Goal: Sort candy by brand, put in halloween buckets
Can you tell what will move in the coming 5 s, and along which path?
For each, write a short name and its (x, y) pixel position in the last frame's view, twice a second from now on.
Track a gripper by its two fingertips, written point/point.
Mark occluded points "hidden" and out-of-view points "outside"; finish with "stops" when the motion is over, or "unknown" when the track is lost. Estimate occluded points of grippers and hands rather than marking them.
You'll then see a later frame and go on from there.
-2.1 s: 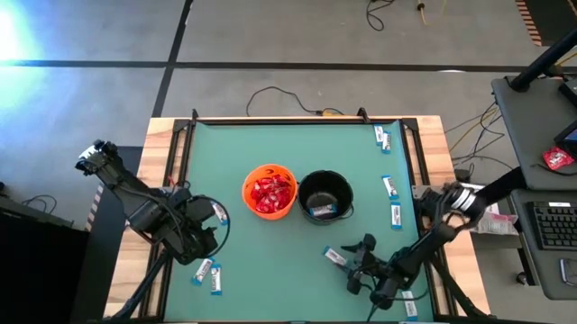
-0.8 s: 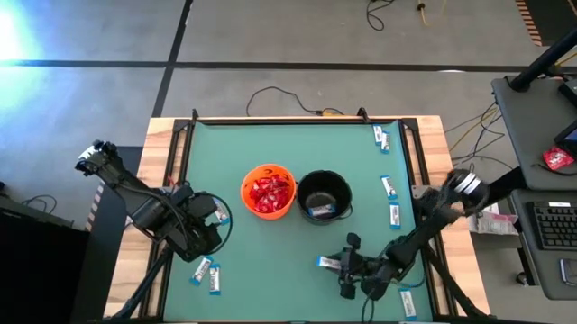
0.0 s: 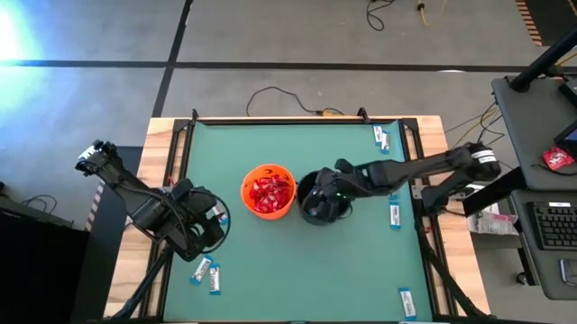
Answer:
blue and white candy bar: (395, 215) hidden hidden hidden hidden (360, 258) stops
robot's left gripper: (215, 199)/(224, 212) (215, 195)/(225, 208) (215, 192)/(225, 205) (216, 192)/(226, 205) (216, 197)/(225, 210) (211, 210)/(219, 223) (217, 220)/(223, 234) (208, 222)/(212, 233) (204, 223)/(207, 232) (200, 203)/(202, 209) (204, 203)/(207, 209)
robot's right gripper: (317, 195)/(320, 188) (323, 195)/(329, 183) (383, 218)/(392, 210) (401, 212)/(402, 212) (393, 223)/(393, 223) (365, 265)/(365, 265) (354, 278)/(357, 269) (352, 267)/(359, 255) (353, 262)/(358, 252) stops

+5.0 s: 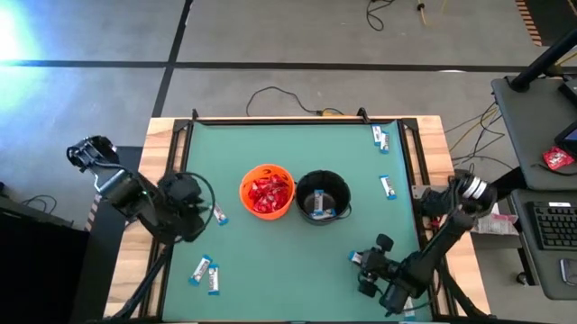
blue and white candy bar: (318, 202) (318, 202) hidden hidden hidden (328, 200) stops
blue and white candy bar: (362, 260) (343, 242) hidden hidden hidden (325, 194) stops
blue and white candy bar: (388, 186) (388, 186) (388, 186) (388, 186) (388, 186) (388, 186) (388, 186) (388, 186) (388, 186) (388, 220) (383, 239)
blue and white candy bar: (377, 134) (377, 134) (377, 134) (377, 134) (377, 134) (377, 134) (377, 134) (378, 137) (384, 153) hidden (380, 225)
blue and white candy bar: (384, 142) (384, 142) (384, 142) (384, 142) (384, 142) (384, 142) (384, 142) (386, 146) (394, 163) (395, 203) hidden
robot's left gripper: (204, 203)/(207, 209) (191, 207)/(201, 219) (190, 217)/(204, 227) (190, 219)/(205, 228) (191, 221)/(206, 230) (192, 220)/(207, 227) (198, 217)/(214, 221) (199, 216)/(215, 219) (200, 213)/(216, 218) (204, 207)/(218, 214) (204, 207)/(218, 214)
robot's right gripper: (355, 262)/(357, 256) (334, 244)/(336, 237) (316, 187)/(320, 183) (321, 196)/(325, 190) (324, 195)/(332, 186) (348, 150)/(362, 145) (379, 124)/(386, 125) (379, 131)/(380, 131) (386, 153)/(388, 153) (385, 198)/(386, 198) (385, 227)/(386, 227)

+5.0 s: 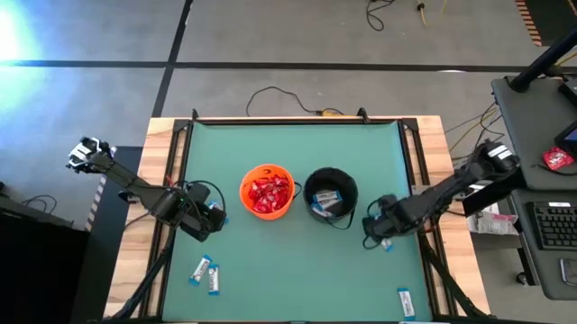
blue and white candy bar: (383, 239) (372, 252) (373, 253) hidden hidden hidden (366, 274) hidden hidden (368, 275) (367, 276)
blue and white candy bar: (380, 225) (381, 236) (386, 235) hidden hidden hidden hidden hidden (347, 265) stops
blue and white candy bar: hidden hidden (394, 206) (391, 224) stops
robot's left gripper: (204, 207)/(218, 214) (205, 203)/(219, 211) (206, 202)/(220, 209) (206, 200)/(221, 207) (208, 199)/(223, 205) (210, 196)/(225, 202) (209, 196)/(224, 202) (221, 207)/(232, 219) (234, 233)/(241, 248) (267, 254)/(275, 272) (292, 267)/(300, 284)
robot's right gripper: (385, 227)/(386, 227) (390, 207)/(392, 206) (395, 212)/(395, 212) (364, 249)/(364, 249) (363, 259)/(362, 251) (367, 265)/(364, 256) (338, 272)/(336, 263) (339, 273)/(337, 261) (340, 273)/(338, 255) (355, 274)/(349, 256) (358, 274)/(351, 256)

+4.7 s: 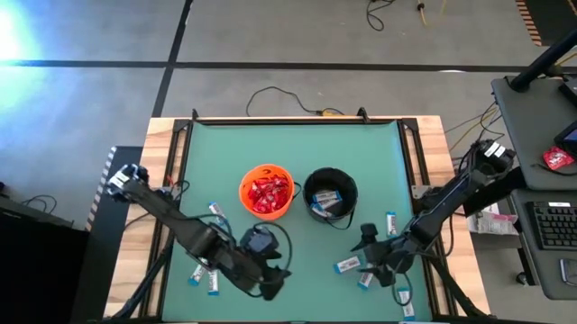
blue and white candy bar: (347, 265) (347, 265) (347, 263) (348, 262) (347, 258) (337, 233) (325, 200) hidden hidden (325, 208) (325, 208)
robot's left gripper: (281, 257)/(290, 273) (293, 270)/(301, 287) (275, 267)/(282, 282) (232, 246)/(242, 259) (211, 233)/(221, 244) (204, 241)/(213, 252) (203, 233)/(209, 245) (200, 219)/(208, 229) (203, 207)/(214, 216) stops
robot's right gripper: (358, 272)/(352, 254) (354, 276)/(347, 259) (345, 270)/(341, 257) (343, 265)/(342, 260) (342, 269)/(340, 263) (330, 237)/(328, 231) (326, 198)/(328, 192) (325, 195)/(328, 188) (338, 209)/(342, 195) (385, 243)/(388, 236) (395, 223)/(395, 223)

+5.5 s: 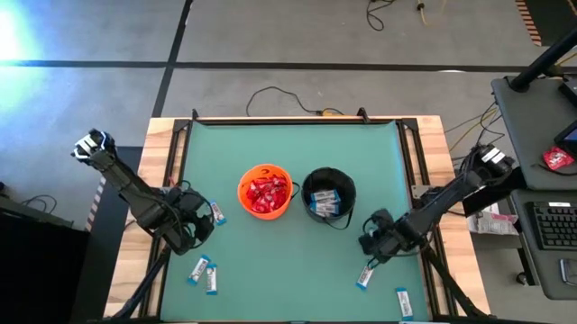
blue and white candy bar: (366, 275) (363, 290) stops
blue and white candy bar: hidden (360, 276) (359, 278) (358, 279) (358, 278) (357, 277) (356, 276) (354, 272) (348, 248) (333, 206) (324, 191)
robot's left gripper: (202, 204)/(212, 215) (202, 206)/(211, 218) (201, 208)/(211, 220) (193, 220)/(203, 231) (193, 217)/(205, 225) (194, 215)/(207, 222) (193, 216)/(206, 223) (192, 218)/(205, 227) (193, 217)/(204, 227) (195, 216)/(204, 229) (200, 209)/(208, 221)
robot's right gripper: (378, 240)/(378, 240) (358, 270)/(359, 268) (362, 284)/(359, 269) (362, 296)/(354, 283) (363, 287)/(354, 275) (362, 285)/(353, 274) (352, 282)/(345, 273) (351, 278)/(347, 272) (341, 261)/(339, 255) (322, 197)/(323, 191) (319, 188)/(319, 182)

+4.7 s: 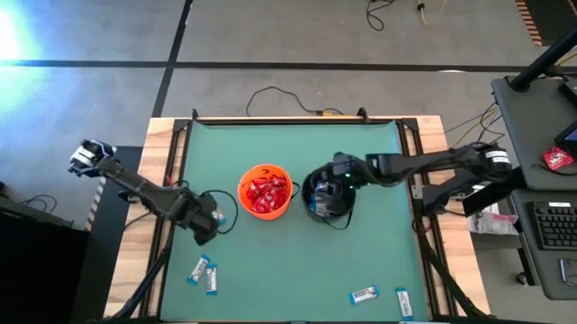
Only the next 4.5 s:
blue and white candy bar: hidden hidden hidden hidden (327, 201) (331, 201) (337, 201) stops
blue and white candy bar: (324, 194) (323, 194) (323, 194) (323, 194) (323, 194) (326, 193) (332, 193) stops
blue and white candy bar: (363, 294) (363, 294) (363, 294) hidden hidden hidden hidden (381, 294) stops
blue and white candy bar: (325, 208) (325, 208) (325, 208) (325, 208) (325, 208) (329, 208) (336, 209) stops
blue and white candy bar: (325, 187) (323, 194) (322, 201) (323, 202) (325, 203) (329, 203) (335, 203) stops
blue and white candy bar: (216, 212) (216, 213) (216, 213) (236, 232) (255, 251) (265, 263) (268, 270) stops
black bucket: (328, 194) (328, 194) (328, 194) (328, 194) (328, 194) (332, 194) (339, 194) stops
robot's left gripper: (197, 213)/(204, 226) (199, 208)/(207, 220) (205, 206)/(210, 213) (218, 209)/(218, 209) (245, 242)/(245, 242) (266, 268)/(266, 268) (258, 276)/(258, 276) (274, 283)/(274, 283) (253, 283)/(253, 283) (242, 283)/(242, 283)
robot's right gripper: (319, 189)/(319, 183) (316, 188)/(317, 180) (319, 190)/(325, 178) (324, 243)/(330, 235) (338, 268)/(341, 259) (340, 274)/(343, 264) (324, 294)/(326, 281) (300, 291)/(303, 275) (271, 273)/(275, 259) (273, 273)/(275, 265)

